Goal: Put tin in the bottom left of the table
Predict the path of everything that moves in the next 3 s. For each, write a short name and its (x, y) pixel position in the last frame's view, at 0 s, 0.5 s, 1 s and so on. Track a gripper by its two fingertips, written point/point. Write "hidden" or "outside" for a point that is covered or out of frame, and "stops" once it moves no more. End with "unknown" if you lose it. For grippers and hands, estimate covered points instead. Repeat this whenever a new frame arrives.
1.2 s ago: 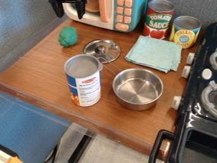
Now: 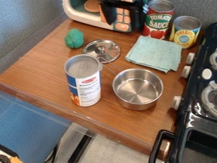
blue and white tin can: (84, 80) (84, 80) (84, 80) (82, 79) (70, 74) (56, 68) (41, 63)
black robot gripper: (111, 24)/(134, 31) (112, 52)/(137, 64) (106, 76)/(130, 94) (98, 81)/(122, 96) (85, 71)/(109, 83) (71, 60)/(95, 69) (57, 49)/(80, 55)

